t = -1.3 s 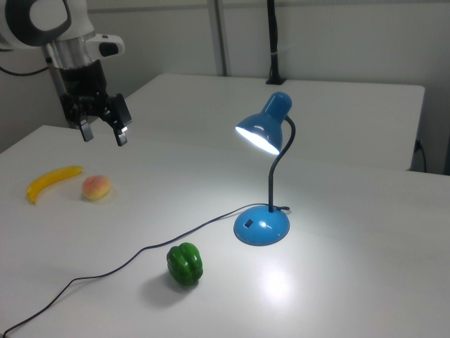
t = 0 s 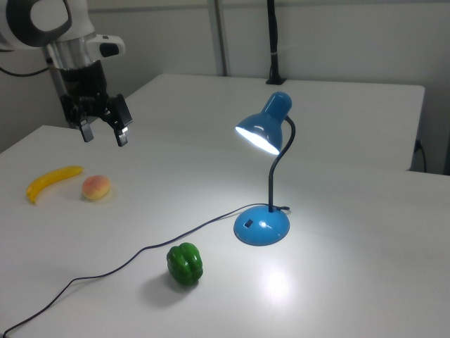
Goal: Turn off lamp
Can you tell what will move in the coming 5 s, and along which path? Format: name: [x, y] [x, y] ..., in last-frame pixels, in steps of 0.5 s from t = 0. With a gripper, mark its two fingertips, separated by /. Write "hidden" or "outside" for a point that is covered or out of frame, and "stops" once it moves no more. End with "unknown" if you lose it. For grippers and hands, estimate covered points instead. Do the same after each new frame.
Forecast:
gripper: [131, 145]/[101, 142] [126, 149]/[109, 148] [118, 150]/[118, 150] [127, 161]/[127, 161] [161, 188]/[161, 188] [198, 224]/[198, 224] [230, 233]/[230, 232] [249, 226]/[249, 226] [254, 221]/[254, 221] stops

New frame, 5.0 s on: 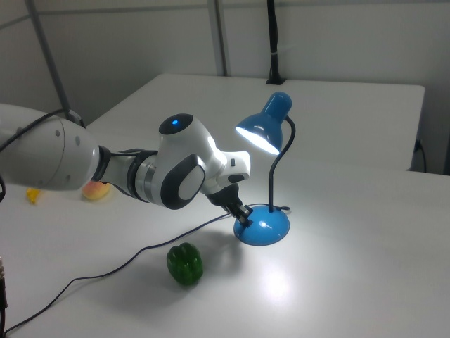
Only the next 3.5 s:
gripper: [255, 224]/[255, 224] [255, 225]/[255, 225] [251, 234]/[251, 234] [219, 217]/[219, 217] [165, 184]/[165, 184] [121, 161]/[121, 161] [125, 156]/[111, 155] [141, 139]/[111, 136]

